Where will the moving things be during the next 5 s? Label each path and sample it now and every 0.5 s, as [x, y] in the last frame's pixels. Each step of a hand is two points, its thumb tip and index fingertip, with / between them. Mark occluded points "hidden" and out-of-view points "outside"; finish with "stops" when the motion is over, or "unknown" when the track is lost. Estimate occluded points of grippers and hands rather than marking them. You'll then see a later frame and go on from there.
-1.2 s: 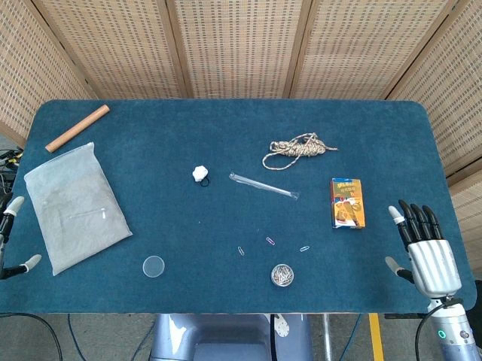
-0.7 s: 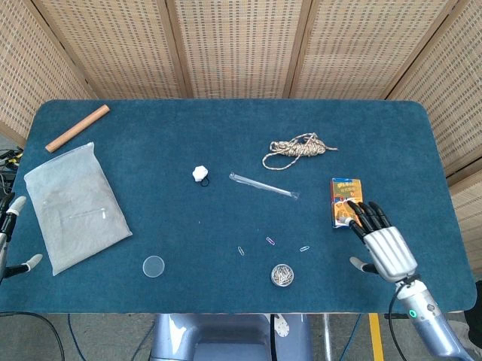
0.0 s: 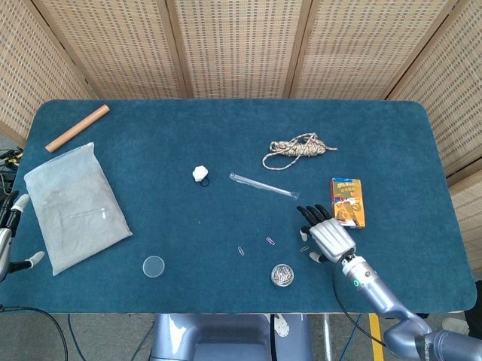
light blue paper clip: [304, 248] [304, 248] [304, 248] [304, 248] hidden hidden hidden hidden hidden hidden [280, 276]
right robot hand: [311, 254]/[305, 239] [304, 252]/[300, 242] [304, 253]/[299, 244] [303, 253]/[300, 246] [301, 252]/[302, 249] [294, 257]/[295, 254] [277, 274]/[278, 271] [275, 278]/[276, 276] [277, 279]/[277, 276] [279, 279]/[274, 272] [287, 275]/[273, 258]

